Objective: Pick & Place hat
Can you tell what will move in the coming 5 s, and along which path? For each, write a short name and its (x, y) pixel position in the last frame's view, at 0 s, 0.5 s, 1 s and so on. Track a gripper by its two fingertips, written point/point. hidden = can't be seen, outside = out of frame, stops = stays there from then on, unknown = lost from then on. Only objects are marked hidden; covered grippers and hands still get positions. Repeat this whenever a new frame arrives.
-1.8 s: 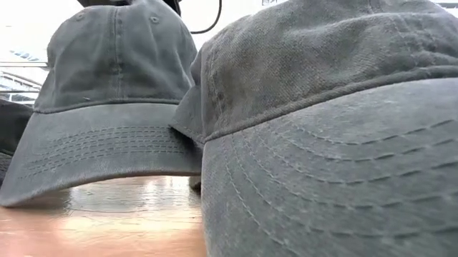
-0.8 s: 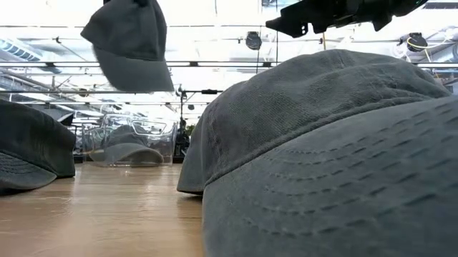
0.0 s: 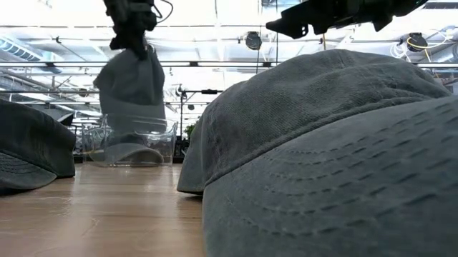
gray baseball cap: (130, 90) (126, 107) (130, 104) (128, 119) (123, 126) (123, 127) (123, 127) (123, 128) (123, 128) (121, 129) (117, 130)
robot's left gripper: (143, 61)/(144, 60) (142, 77)/(143, 76) (145, 68)/(145, 67) (138, 95)/(139, 94) (120, 105)/(122, 105) (113, 105)/(119, 105) (100, 89)/(117, 90) (103, 77)/(123, 77) (154, 94)/(155, 94) (156, 124)/(156, 124) (145, 123)/(145, 123)

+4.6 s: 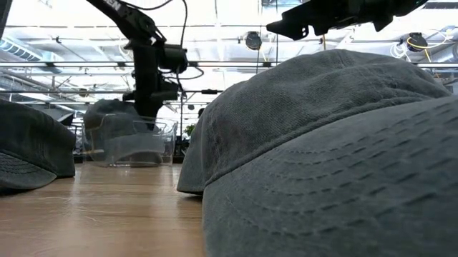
gray baseball cap: (120, 129) (117, 130) (116, 136) stops
robot's left gripper: (150, 129)/(150, 129) (145, 124)/(145, 124) (138, 142)/(138, 142) (141, 108)/(141, 108) (138, 112)/(138, 112) (133, 141)/(133, 141) (141, 138)/(141, 138) (168, 60)/(168, 59) (158, 27)/(157, 25) (163, 36)/(158, 19) (166, 29)/(162, 7)
robot's right gripper: (278, 20)/(266, 30) (278, 21)/(266, 31) (278, 21)/(266, 31) (278, 21)/(266, 31) (278, 21)/(266, 31) (278, 21)/(266, 32) (279, 23)/(266, 33) (279, 22)/(266, 33) (294, 1)/(271, 19) outside/(313, 21) (400, 45)/(341, 77)

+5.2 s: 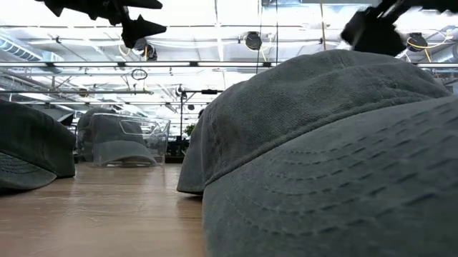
gray baseball cap: (335, 161) (335, 161) (336, 140) (335, 146) (315, 166) (310, 168) (305, 168) (303, 140) (280, 56) (248, 32) (237, 32)
robot's right gripper: (410, 24)/(348, 78) (432, 91)/(368, 123) outside/(407, 67) outside/(369, 34) (367, 91)/(330, 141) (382, 97)/(327, 149) (333, 139)/(303, 159) (354, 93)/(351, 95) outside outside (266, 14)/(266, 14)

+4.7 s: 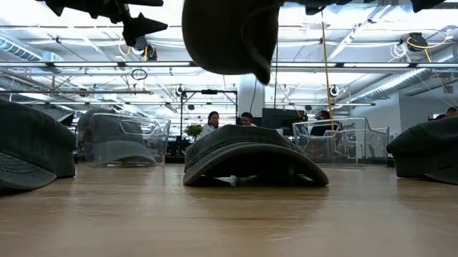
gray baseball cap: (235, 29) (238, 35) (252, 25) (259, 8) (252, 6) (240, 2) (295, 4) (276, 9) (218, 31) (160, 53) (136, 90)
robot's left gripper: (167, 27)/(163, 4) (169, 29)/(166, 7) (180, 65)/(183, 46) (223, 38)/(219, 2) (244, 28)/outside outside outside outside (186, 17)/(186, 16) (155, 54)/(155, 54) (133, 89)/(133, 88)
robot's right gripper: outside (263, 26)/(263, 26) outside outside outside outside outside outside/(277, 12) outside/(281, 11) outside/(281, 21) outside/(281, 18)

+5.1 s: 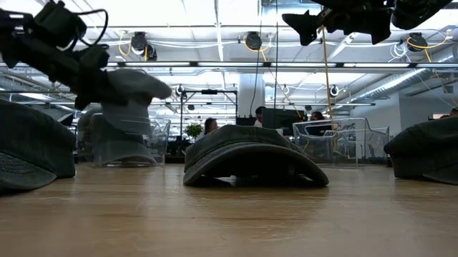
gray baseball cap: (132, 98) (130, 111) (128, 117) (137, 122) (139, 120) (140, 118) (134, 124) (132, 127) (130, 131) (129, 133) (132, 135)
robot's left gripper: (129, 101)/(129, 101) (124, 121)/(124, 121) (125, 125)/(126, 123) (129, 115)/(133, 100) (110, 103)/(119, 91) (115, 94)/(125, 81) (111, 77)/(123, 65) (144, 63)/(149, 47) (172, 105)/(172, 105) (140, 110)/(140, 110) (110, 131)/(110, 131)

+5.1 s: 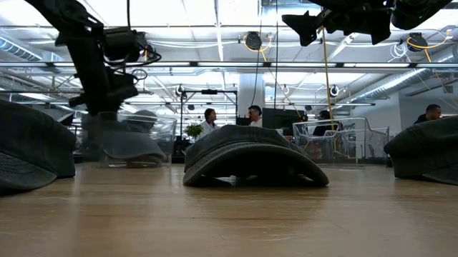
dark flat-top cap: (26, 146) (26, 146) (26, 146) (26, 146) (26, 146) (26, 146) (26, 146) (26, 146) (32, 146) (34, 150) (32, 156)
robot's left gripper: (116, 133)/(116, 133) (125, 121)/(125, 121) (149, 104)/(149, 104) (141, 138)/(141, 138) (147, 115)/(147, 115) (153, 6)/(152, 1) (108, 47)/(103, 18) (33, 107)/(40, 83) (33, 134)/(43, 110) (36, 123)/(44, 93) (5, 163)/(6, 146)
robot's right gripper: outside/(281, 19) outside/(281, 19) outside/(281, 19) outside/(281, 19) outside/(281, 20) outside/(284, 11) stops

